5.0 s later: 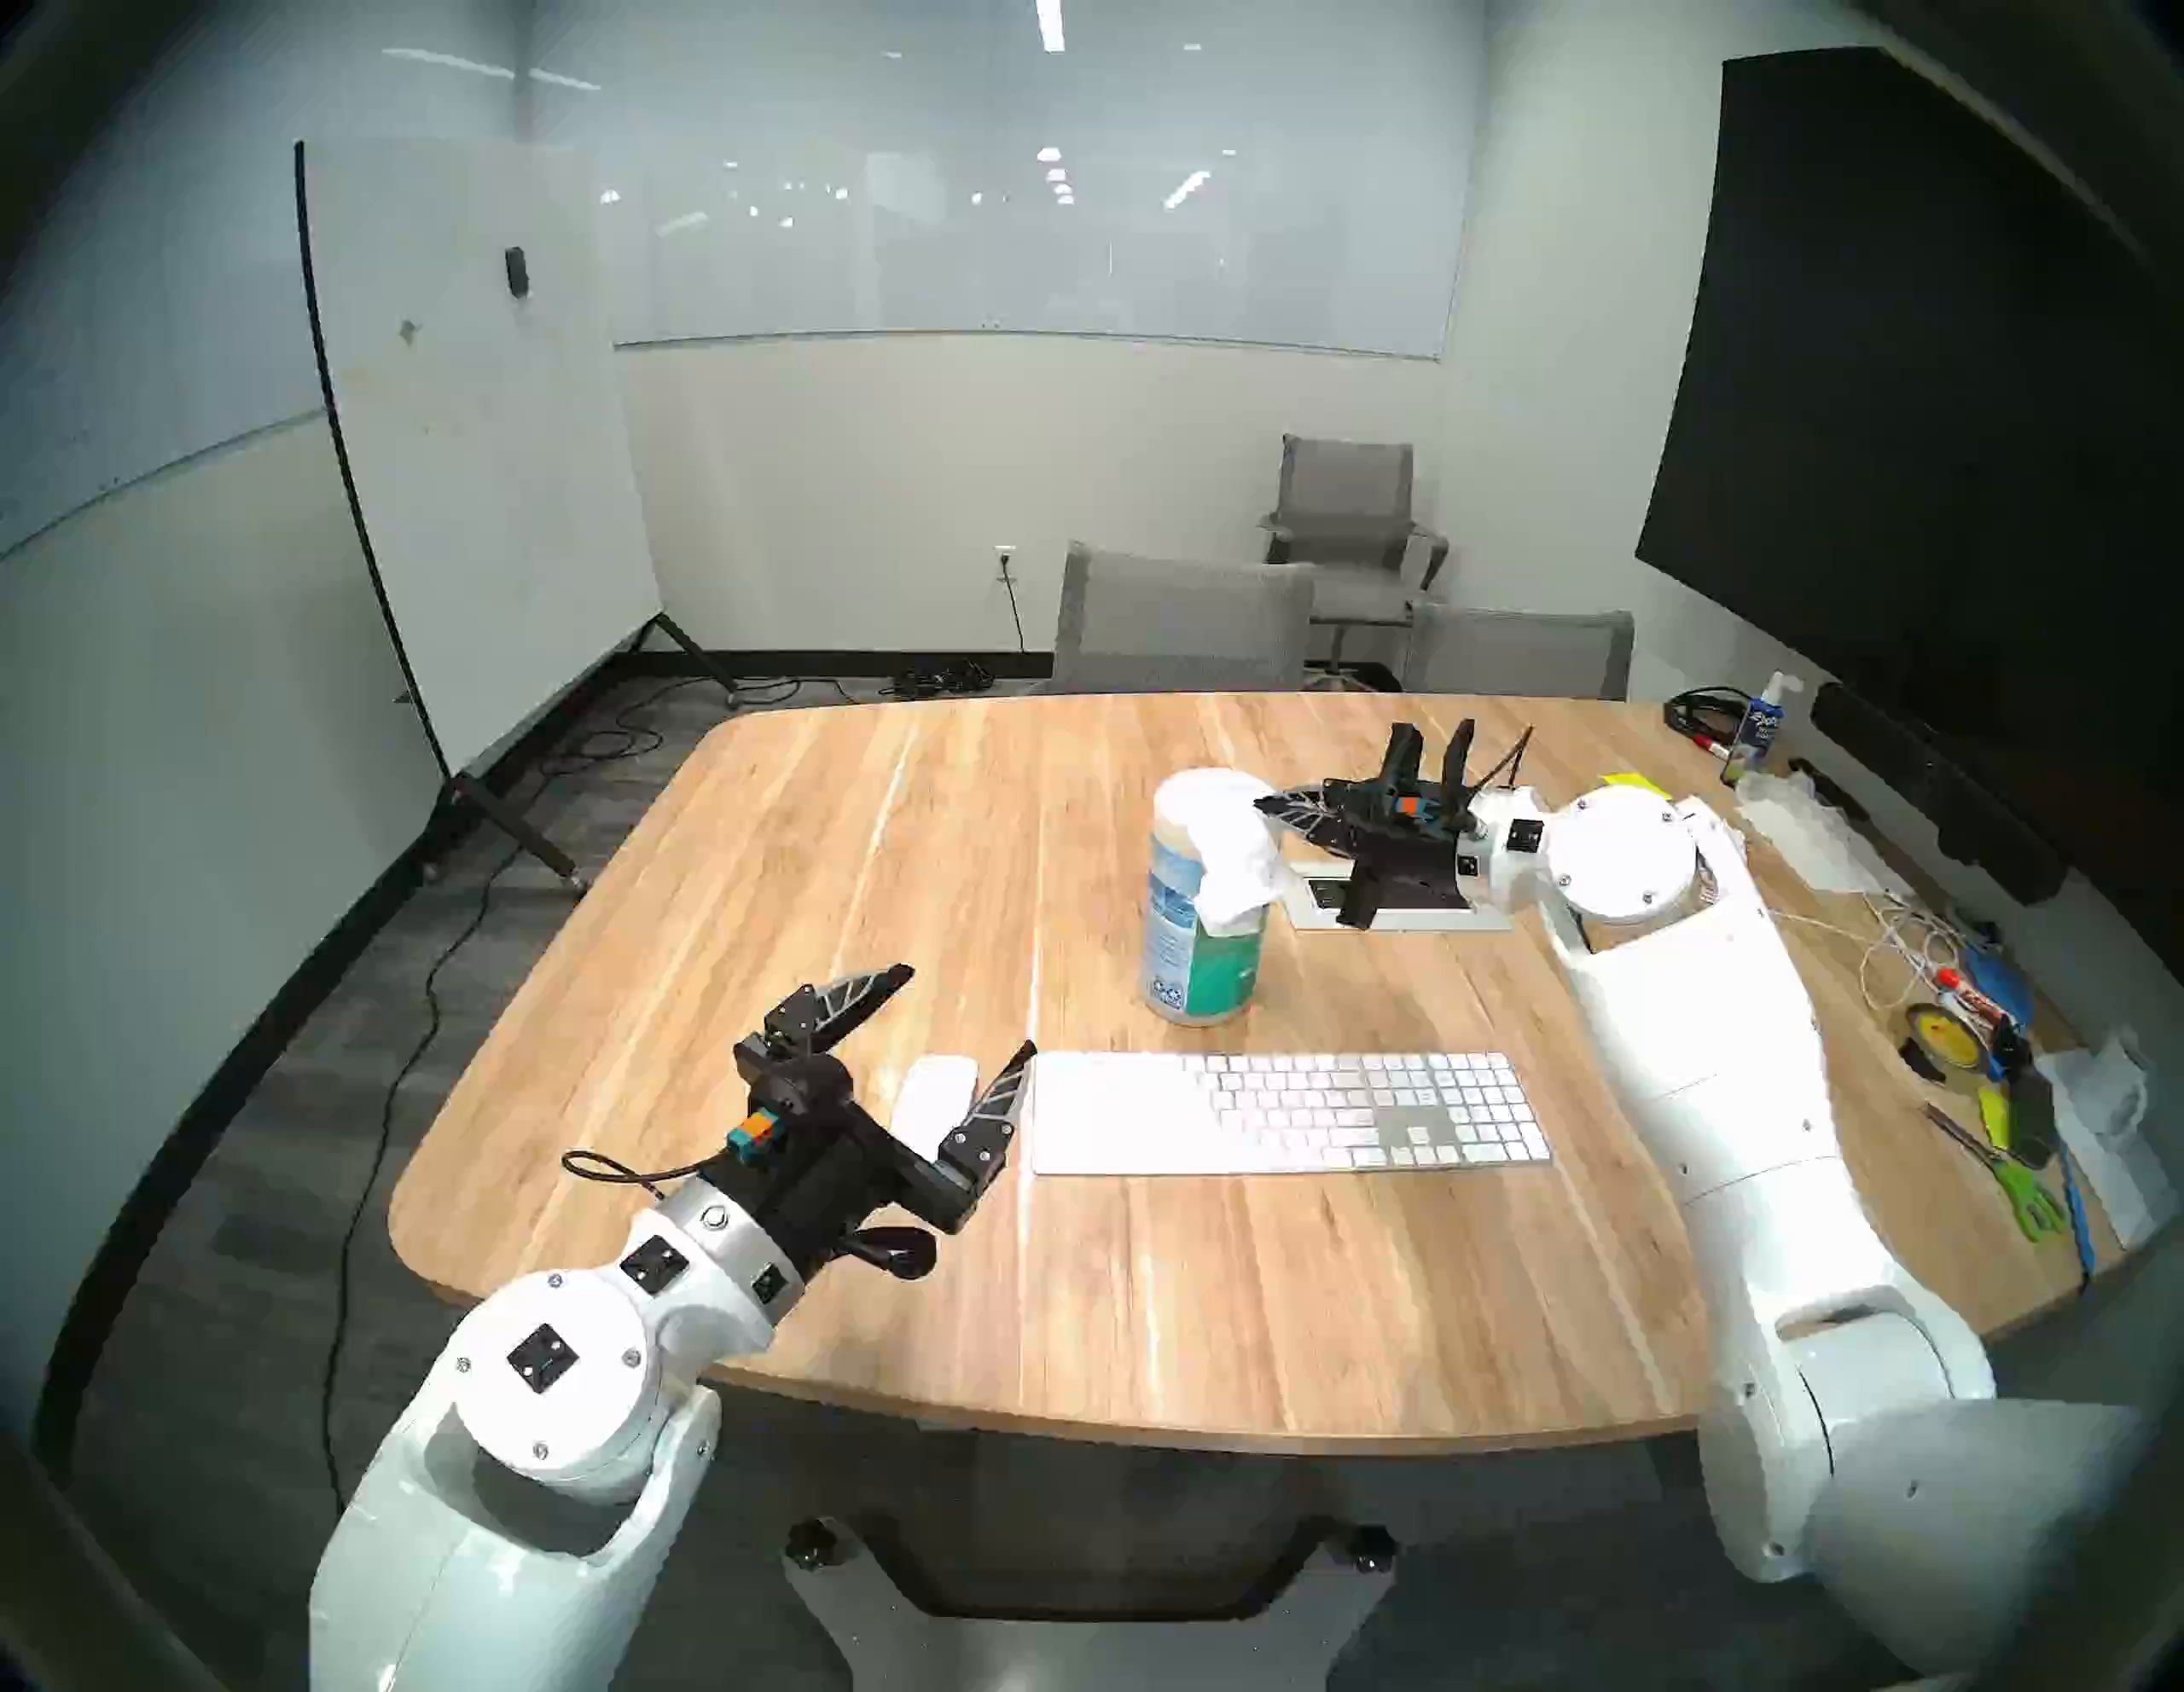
robot's left gripper: (920, 968)/(1028, 1037) (977, 973)/(1083, 1040) (1031, 966)/(1131, 1027) (1075, 928)/(1175, 990) (1095, 969)/(1188, 1031) (1089, 950)/(1177, 1008) (1128, 927)/(1211, 985) (1138, 938)/(1215, 994) (1182, 889)/(1251, 938) (1198, 895)/(1267, 945) (1172, 873)/(1254, 927)

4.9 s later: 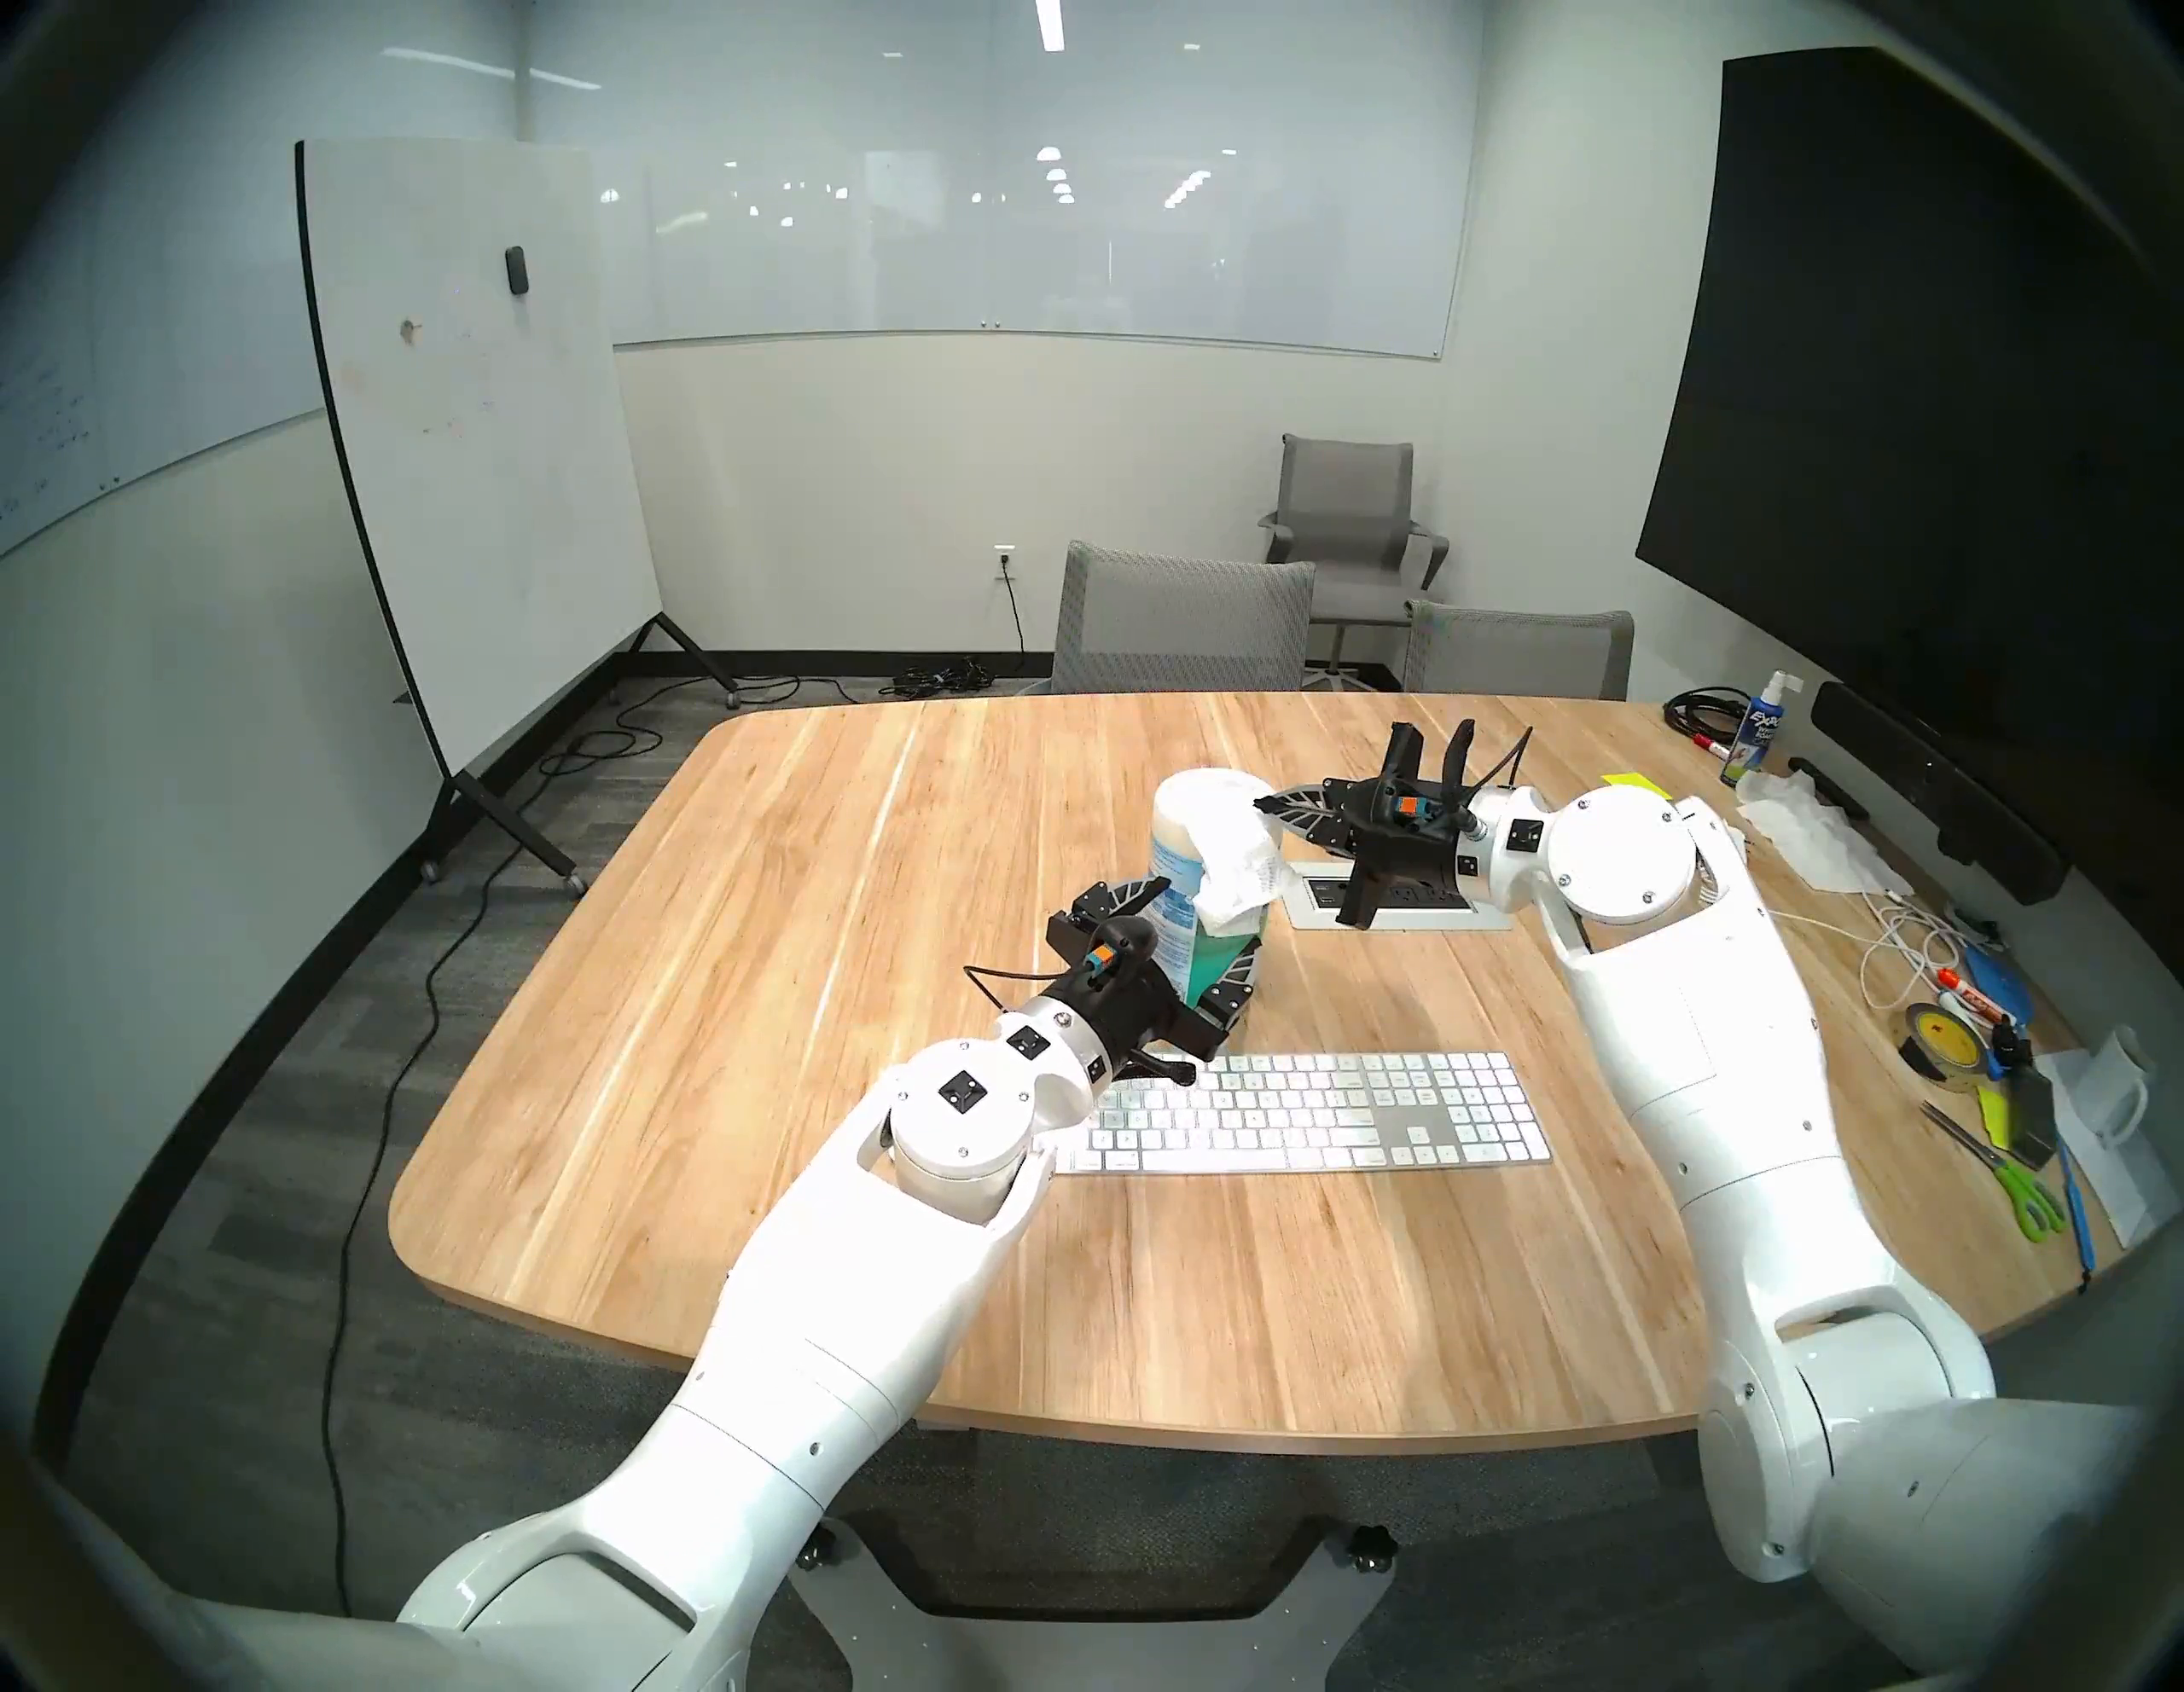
white disinfecting wipe: (1235, 873) (1239, 870) (1246, 866) (1227, 879) (1209, 892) (1191, 904) (1178, 904) (1165, 904) (1147, 903) (1126, 901) (1113, 901)
robot's left gripper: (1175, 877)/(1257, 932) (1174, 867)/(1257, 922) (1229, 890)/(1232, 892) (1235, 892)/(1238, 894) (1187, 933)/(1190, 935) (1164, 953)/(1167, 955) (1143, 950)/(1147, 952) (1116, 944)/(1120, 945) (1090, 917)/(1093, 919) (1064, 911)/(1067, 913) (1044, 907)/(1048, 909)

